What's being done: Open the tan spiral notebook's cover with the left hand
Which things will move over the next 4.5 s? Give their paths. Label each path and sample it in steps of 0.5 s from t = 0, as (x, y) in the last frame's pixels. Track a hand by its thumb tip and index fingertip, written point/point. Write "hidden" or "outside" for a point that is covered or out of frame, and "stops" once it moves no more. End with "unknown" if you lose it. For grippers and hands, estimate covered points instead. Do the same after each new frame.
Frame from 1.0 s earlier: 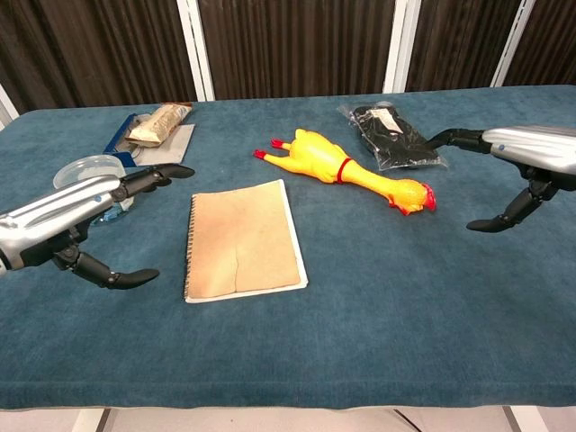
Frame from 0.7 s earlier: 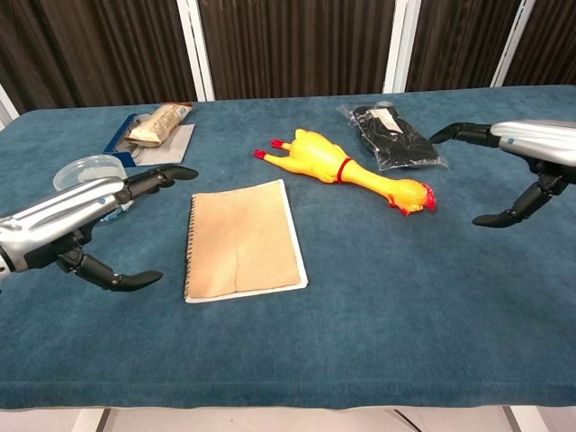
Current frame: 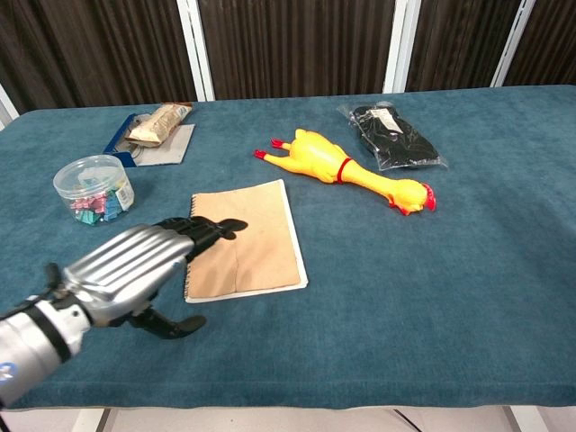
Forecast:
tan spiral notebook: (244, 239) (244, 239) (247, 236) (239, 224) (236, 211) (229, 191) (195, 168) (178, 172) (180, 179) (180, 179)
clear tub of binder clips: (95, 189) (95, 189) (95, 189) (95, 189) (95, 189) (91, 189) (69, 187) (31, 187) (19, 189) (19, 189)
left robot hand: (205, 320)/(248, 225) (231, 301)/(269, 219) (240, 294)/(269, 230) (220, 269)/(237, 223) (205, 240)/(213, 206) (190, 202)/(192, 171) (136, 162)/(130, 138) (96, 163)/(79, 120) (88, 163)/(69, 92) (97, 165)/(95, 78)

